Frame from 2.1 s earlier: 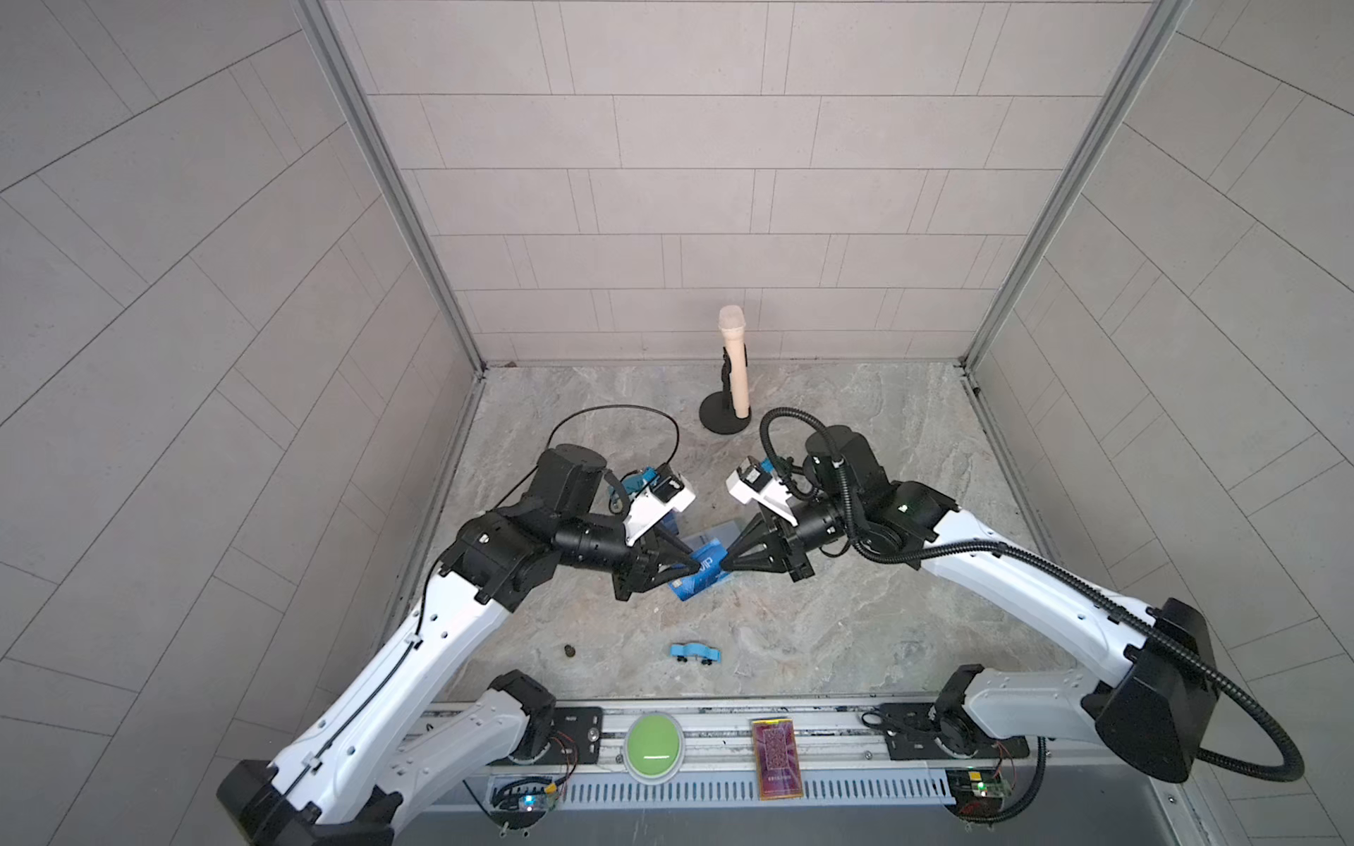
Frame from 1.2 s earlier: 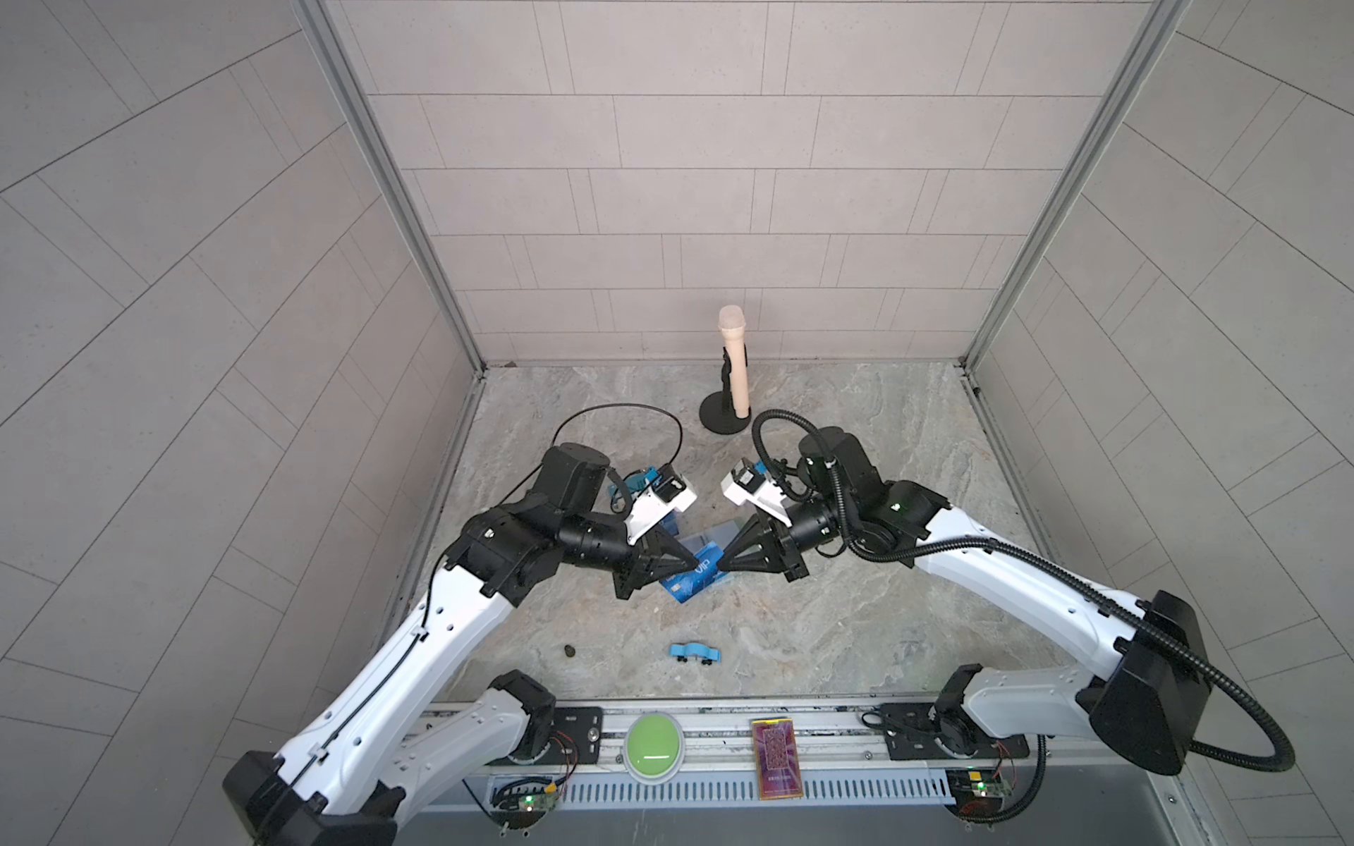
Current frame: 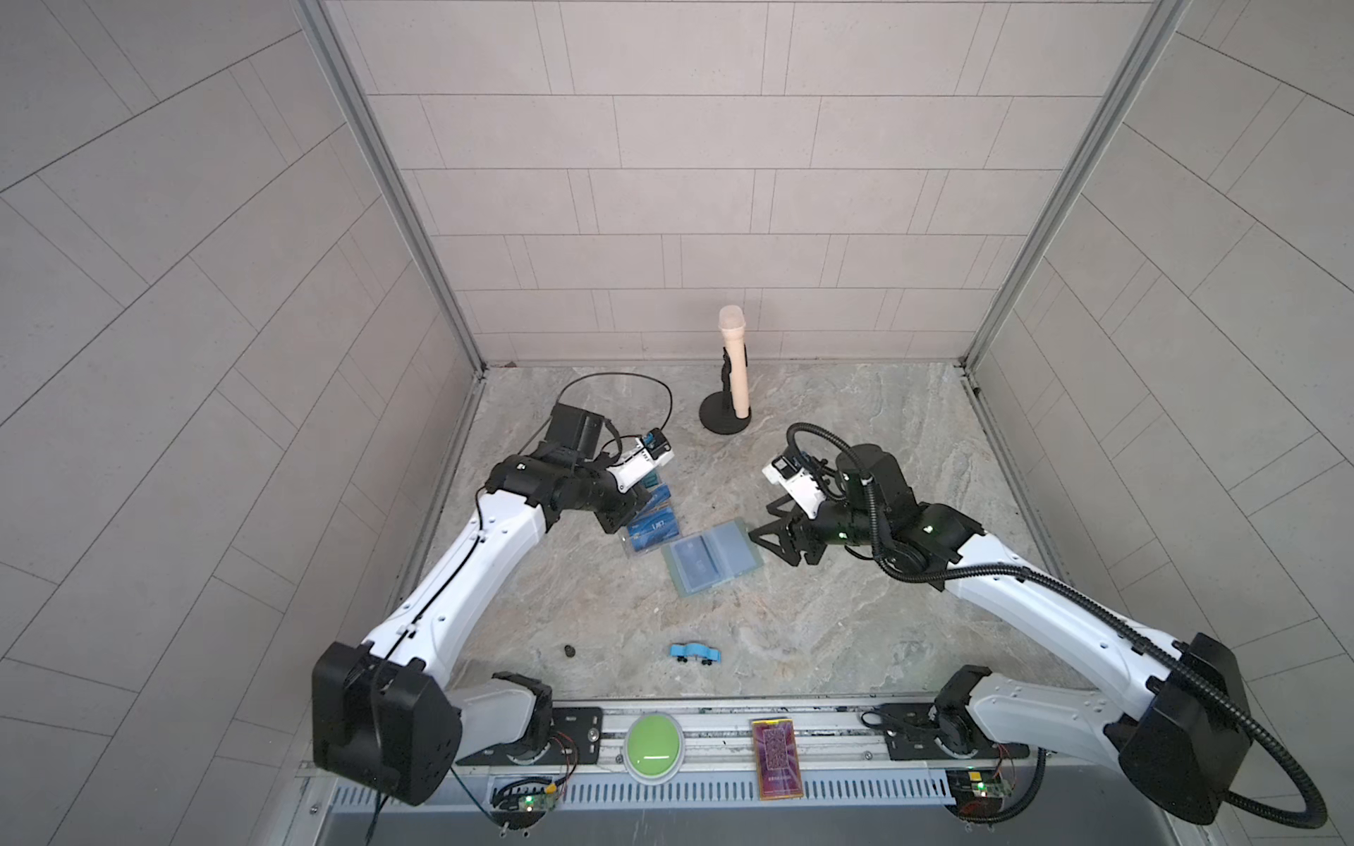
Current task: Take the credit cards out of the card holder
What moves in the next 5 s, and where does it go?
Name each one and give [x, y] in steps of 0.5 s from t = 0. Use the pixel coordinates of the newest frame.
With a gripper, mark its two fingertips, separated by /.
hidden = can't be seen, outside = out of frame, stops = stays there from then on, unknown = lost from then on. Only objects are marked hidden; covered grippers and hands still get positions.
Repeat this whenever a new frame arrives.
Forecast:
left gripper: [650, 495]/[647, 499] [651, 493]/[649, 497] [653, 498]/[651, 502] [655, 508]/[652, 513] [657, 517]/[654, 521] [659, 517]/[652, 524] [660, 513]/[649, 526] [660, 503]/[646, 519] [654, 497]/[641, 520] [658, 537]/[643, 563] [677, 554]/[671, 567]
right gripper: [766, 508]/[749, 535] [771, 508]/[753, 537] [770, 508]/[753, 537] [770, 508]/[753, 537] [771, 508]/[753, 537] [772, 510]/[753, 537] [772, 510]/[753, 537] [773, 511]/[754, 535] [774, 514]/[757, 529] [745, 527]/[732, 537] [704, 544]/[694, 556]

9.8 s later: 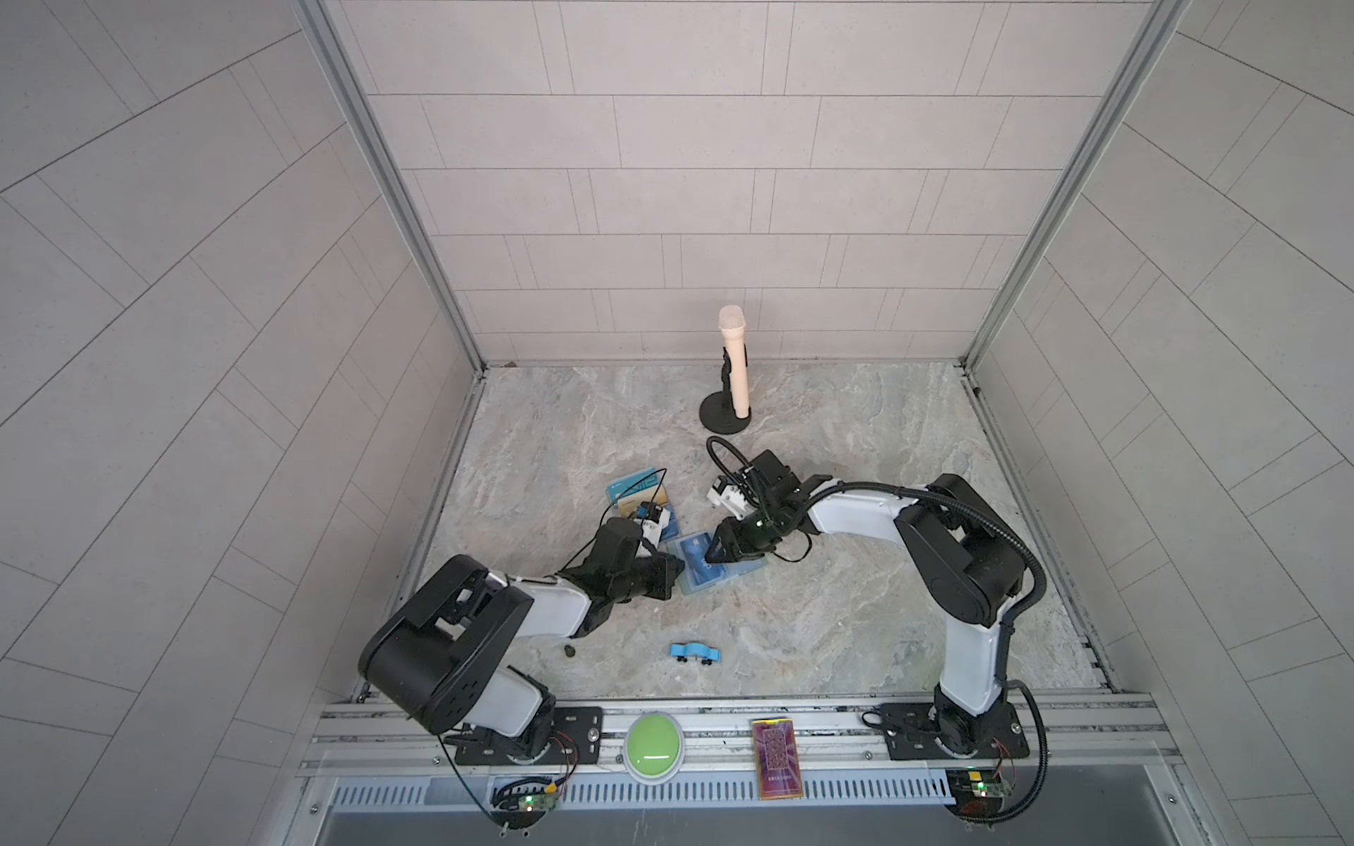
blue VIP card: [702, 558] [701, 556] [702, 555] [705, 556] [707, 555] [707, 555] [707, 556] [710, 552] [715, 547] [737, 541] [748, 534]
right gripper: [715, 535]/[704, 556] [714, 536]/[706, 552] [714, 539]/[708, 551] [718, 542]/[712, 555] [717, 542]/[710, 555] [711, 543]/[704, 557] [706, 545]/[699, 557] [709, 542]/[704, 550] [716, 538]/[714, 544] [738, 534]/[736, 538] [751, 530]/[749, 534]

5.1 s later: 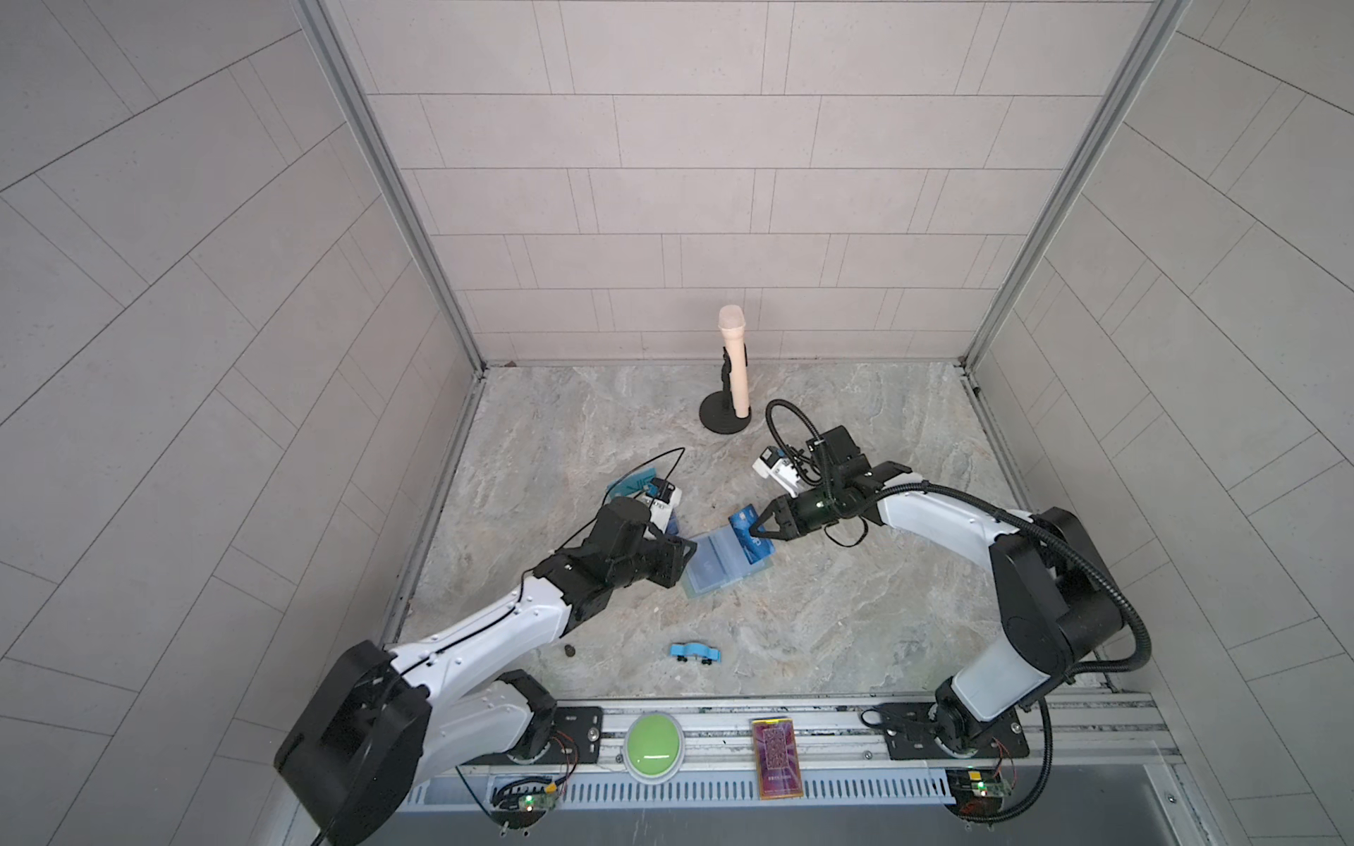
blue VIP card: [749, 533] [739, 538] [730, 544] [717, 554] [715, 554] [703, 524] [691, 494] [686, 478] [684, 470] [687, 475] [702, 517]
left gripper: [696, 544]/[688, 560] [698, 528]/[685, 552] [700, 512]/[683, 544] [709, 537]/[700, 550] [704, 541]/[702, 546] [690, 515]/[688, 520] [675, 489]/[673, 495] [668, 475]/[666, 481] [665, 471]/[666, 479] [655, 477]/[666, 485] [668, 505]/[664, 520]
right gripper: [753, 529]/[751, 533] [743, 534]/[741, 538] [732, 539]/[730, 544] [717, 548]/[715, 552] [713, 550]/[713, 554] [717, 528]/[718, 534] [720, 506]/[722, 514] [706, 491]/[705, 500] [690, 484]/[688, 491] [694, 490]/[694, 494] [714, 526]/[713, 530]

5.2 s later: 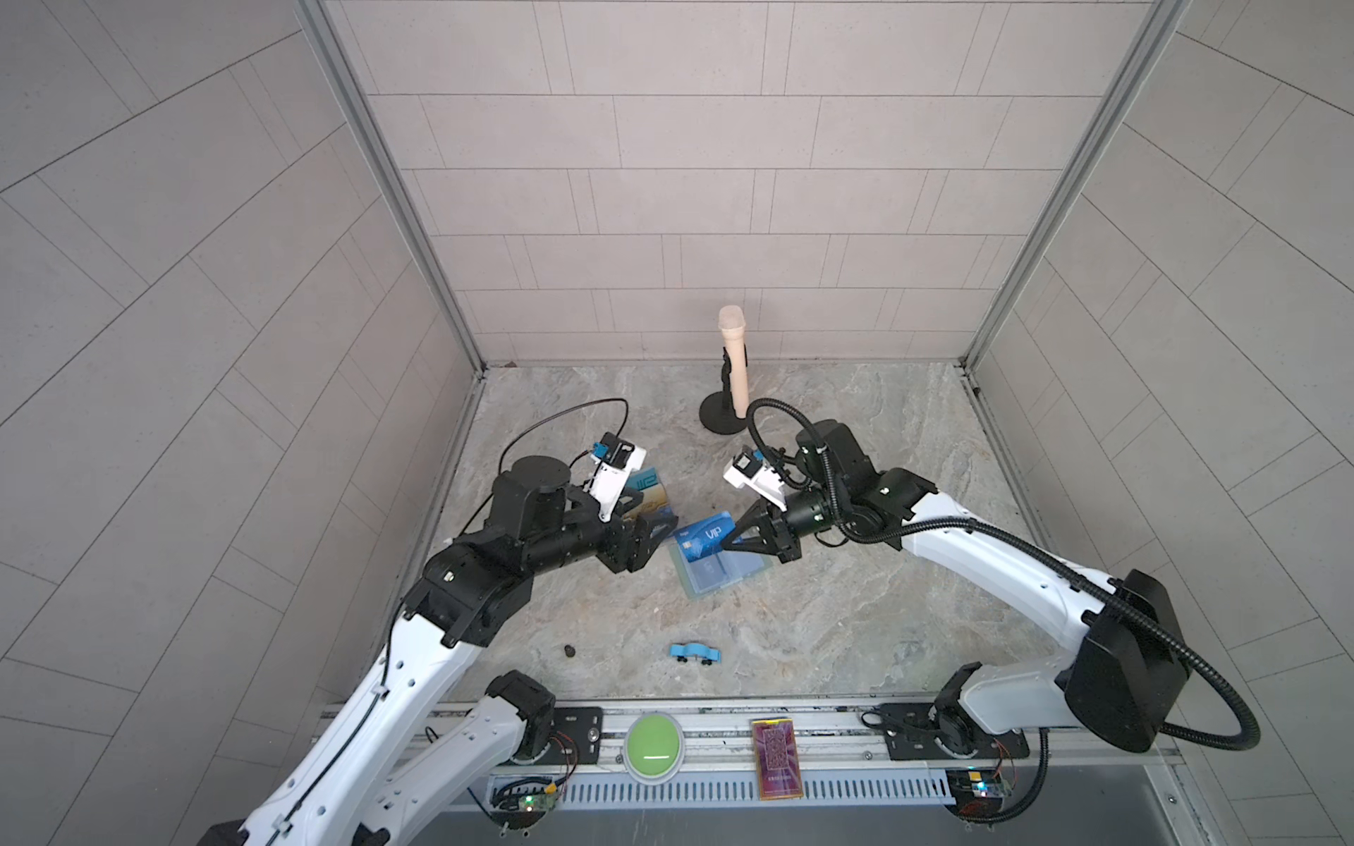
blue VIP card: [707, 535] [702, 563] [696, 558] [690, 560] [673, 548] [647, 520] stops
left gripper: [677, 518]/[664, 537] [690, 548]/[694, 558] [694, 554]/[694, 558] [688, 552]/[688, 556] [673, 540]/[673, 544] [652, 515]/[650, 519] stops
right gripper: [721, 541]/[719, 546] [719, 565]/[717, 569] [711, 560]/[711, 567] [715, 548]/[713, 569] [733, 534]/[726, 559] [767, 522]/[752, 533] [773, 516]/[757, 528] stops

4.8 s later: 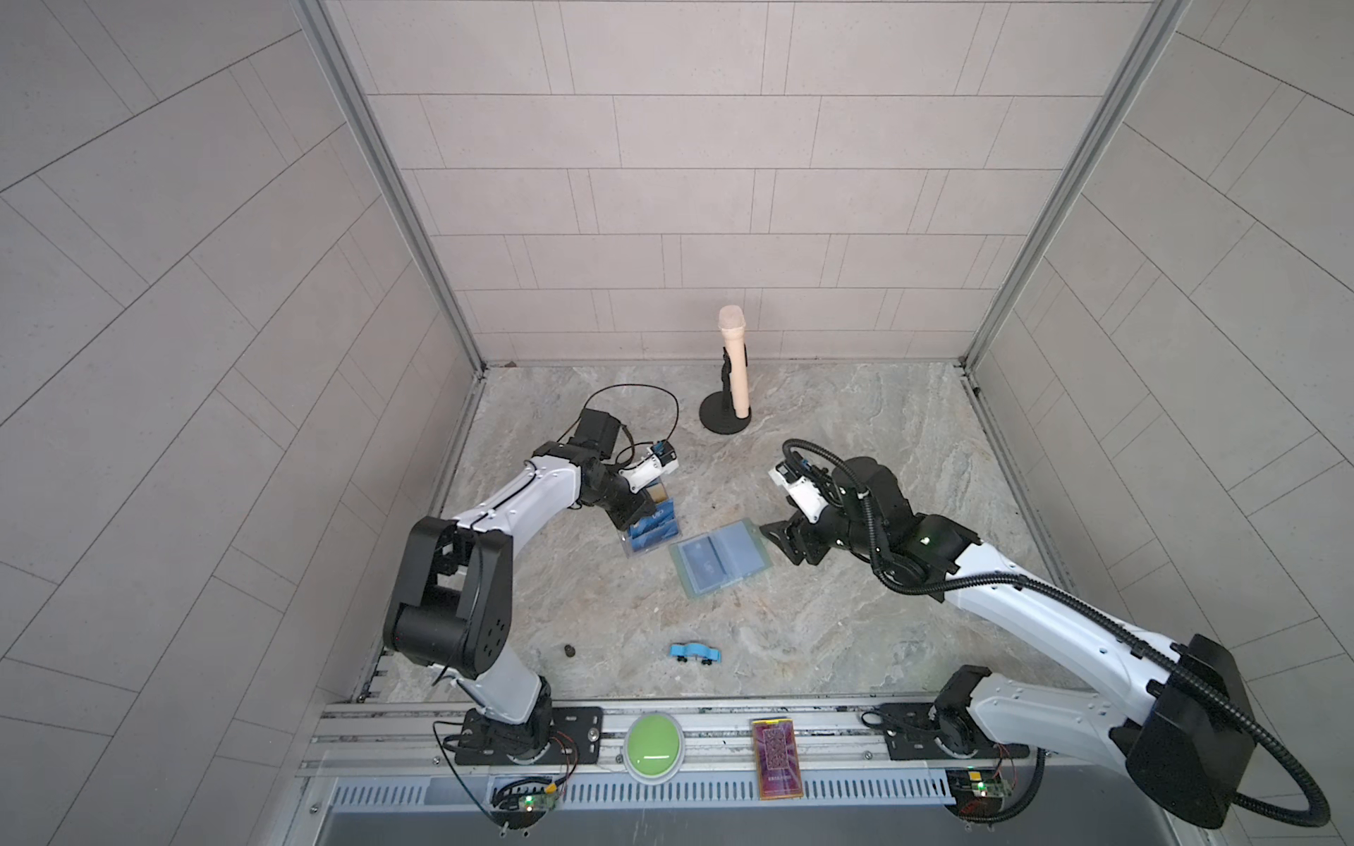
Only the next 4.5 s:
left gripper: [654, 508]/[652, 512] [652, 505]/[650, 510] [653, 509]/[651, 513] [655, 513]/[653, 517] [658, 512]/[650, 523] [660, 502]/[646, 518] [653, 514]/[642, 536] [675, 544]/[668, 563] [688, 557]/[683, 569] [688, 561]/[684, 572]
right gripper: [776, 516]/[759, 529] [776, 516]/[759, 529] [776, 516]/[759, 529] [776, 516]/[759, 529] [776, 516]/[759, 529] [773, 518]/[756, 530] [769, 511]/[752, 522] [746, 525]/[732, 536] [722, 542]/[711, 553] [710, 553]/[700, 563]

